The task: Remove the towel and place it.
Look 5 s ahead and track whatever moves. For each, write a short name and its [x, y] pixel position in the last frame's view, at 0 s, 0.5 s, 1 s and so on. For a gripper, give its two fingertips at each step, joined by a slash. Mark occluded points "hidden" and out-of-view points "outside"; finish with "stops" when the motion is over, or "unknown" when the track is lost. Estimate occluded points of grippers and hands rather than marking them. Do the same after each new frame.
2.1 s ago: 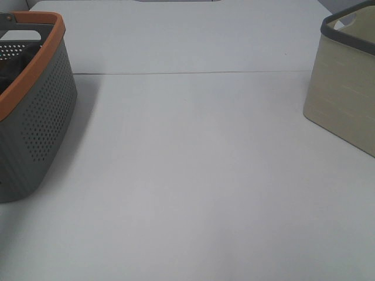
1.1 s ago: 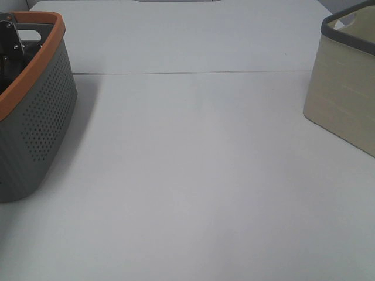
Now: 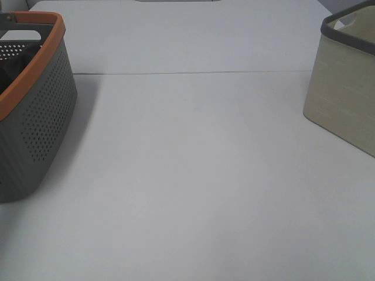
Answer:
dark navy towel: [13, 69] [9, 67] hidden hidden [81, 20] [199, 31] [212, 46] [196, 52] [213, 46] [191, 46] [204, 46]
right gripper: outside outside outside outside outside [339, 63]/[342, 57] [325, 65]/[327, 59] [319, 66]/[322, 59] [302, 54]/[304, 47] [264, 53]/[266, 47] [225, 52]/[227, 47]

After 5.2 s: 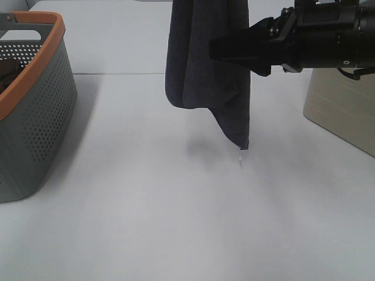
dark navy towel: [210, 46] [194, 44] [207, 46] [197, 49] [210, 50] [225, 51] [235, 50] [220, 43] [204, 35] [203, 67] [208, 101]
left gripper: outside outside outside outside outside outside outside outside outside [142, 61]/[146, 61] [139, 102]/[143, 102]
right gripper: [209, 52]/[211, 47] [208, 64]/[209, 57] [194, 108]/[195, 102] [195, 106]/[195, 101] [237, 81]/[238, 76] [283, 54]/[284, 49] [322, 30]/[324, 26] outside outside [261, 57]/[266, 60] [270, 95]/[276, 97]

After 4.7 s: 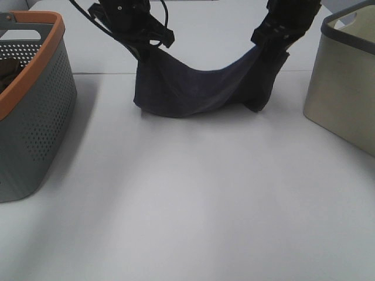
dark navy towel: [205, 87] [209, 109] [208, 116] [207, 123] [207, 128] [207, 134] [206, 141] stops
left gripper: [142, 61]/[146, 61] [137, 122]/[142, 122] [127, 138]/[132, 138] [116, 151]/[121, 151] [111, 157]/[117, 157] [110, 164]/[116, 164] [103, 163]/[118, 174] [95, 125]/[122, 138] [89, 64]/[124, 73] outside outside
right gripper: [261, 57]/[266, 60] [275, 113]/[280, 115] [280, 132]/[286, 133] [285, 148]/[290, 148] [287, 164]/[292, 164] [290, 179]/[296, 179] [283, 188]/[301, 182] [281, 144]/[312, 138] [286, 67]/[327, 67] outside outside

